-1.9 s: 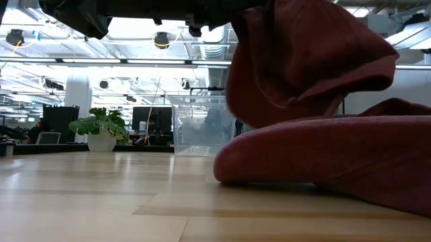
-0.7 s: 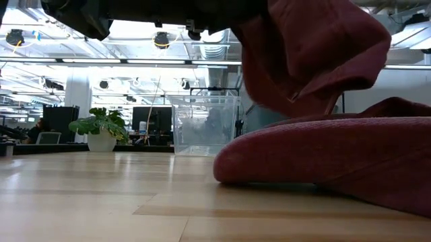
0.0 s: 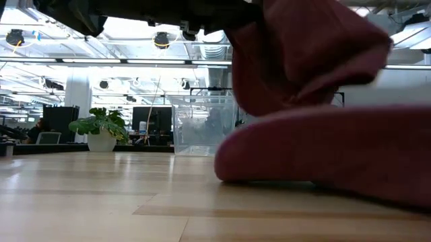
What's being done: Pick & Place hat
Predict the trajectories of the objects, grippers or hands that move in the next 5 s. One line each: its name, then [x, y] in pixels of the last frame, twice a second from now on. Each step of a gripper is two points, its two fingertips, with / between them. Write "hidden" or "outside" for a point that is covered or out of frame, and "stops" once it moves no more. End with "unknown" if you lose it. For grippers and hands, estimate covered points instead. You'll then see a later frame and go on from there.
red baseball cap: [304, 51] [275, 51] [217, 29] [179, 37] [204, 38] [242, 37] [270, 37] [254, 39] [220, 39] [247, 48] [245, 36]
robot's left gripper: [258, 10]/[258, 10] outside outside outside outside outside outside outside outside outside outside

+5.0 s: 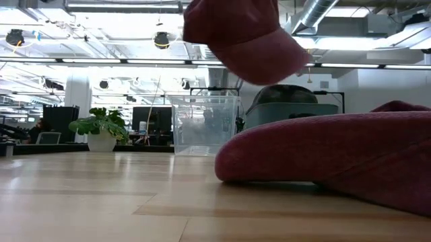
red baseball cap: [245, 36] [230, 38] [217, 56] [212, 64] [208, 71] [211, 89] [209, 106] [213, 114] stops
robot's left gripper: outside outside [143, 5]/outside [162, 40]/[162, 38] [162, 43]/[164, 44] [161, 44]/[163, 45] [161, 49]/[163, 50] stops
robot's right gripper: outside outside [232, 27]/[232, 27] [226, 72]/[226, 72] [218, 58]/[218, 58] [214, 58]/[214, 58] [223, 79]/[223, 79] [231, 87]/[232, 87] [230, 84]/[231, 83] [230, 85]/[236, 82] [233, 72]/[240, 67]

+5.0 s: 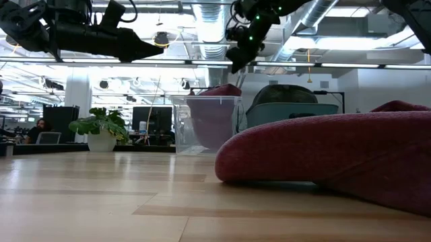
robot's left gripper: [161, 50]/[163, 51] [163, 48]/[164, 47] [157, 28]/[150, 23] [155, 18]/[145, 10] [186, 36]/[179, 23] [216, 82]/[216, 72] [234, 96]/[234, 82] [245, 94]/[245, 80] [243, 91]/[243, 77] stops
robot's right gripper: [233, 72]/[240, 67] [251, 59]/[251, 61] [299, 50]/[288, 68] [355, 73]/[337, 92] [418, 86]/[409, 103] outside outside outside/[425, 68] outside outside outside

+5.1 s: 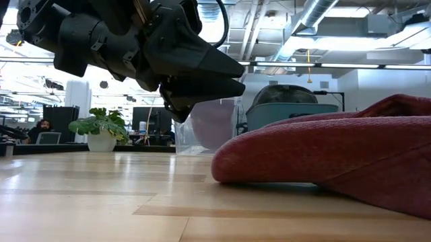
red baseball cap: [348, 155] [348, 154] [348, 154] [346, 155] [338, 150] [322, 140] [296, 107] [280, 78] [297, 60] [303, 60] [309, 59]
robot's left gripper: [242, 89]/[240, 75] [242, 89]/[240, 74] [241, 88]/[239, 73] [241, 88]/[239, 73] [242, 87]/[240, 72] [241, 86]/[238, 71] [230, 49]/[217, 27] outside outside [255, 14]/outside outside
robot's right gripper: outside outside outside outside [430, 84]/[430, 85] [321, 77]/[321, 77] [300, 2]/[300, 2] outside outside outside outside

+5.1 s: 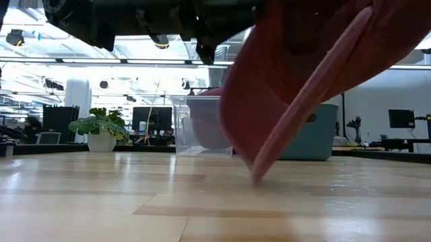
red baseball cap: [310, 59] [296, 59] [288, 54] [271, 29] [258, 20] [256, 17] [255, 14] [255, 11] [249, 7] [243, 7] [238, 9]
robot's left gripper: [265, 11]/outside [265, 18]/[266, 6] [263, 28]/[263, 28] outside outside outside outside outside outside outside outside

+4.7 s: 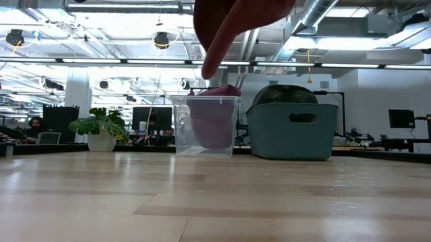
red baseball cap: [238, 7] [238, 10] [235, 7] [233, 8] [233, 9] [232, 9] [229, 9] [226, 9] [225, 19] [224, 35] [127, 31]
robot's right gripper: outside outside outside outside [248, 8]/[248, 8] outside outside outside outside outside outside

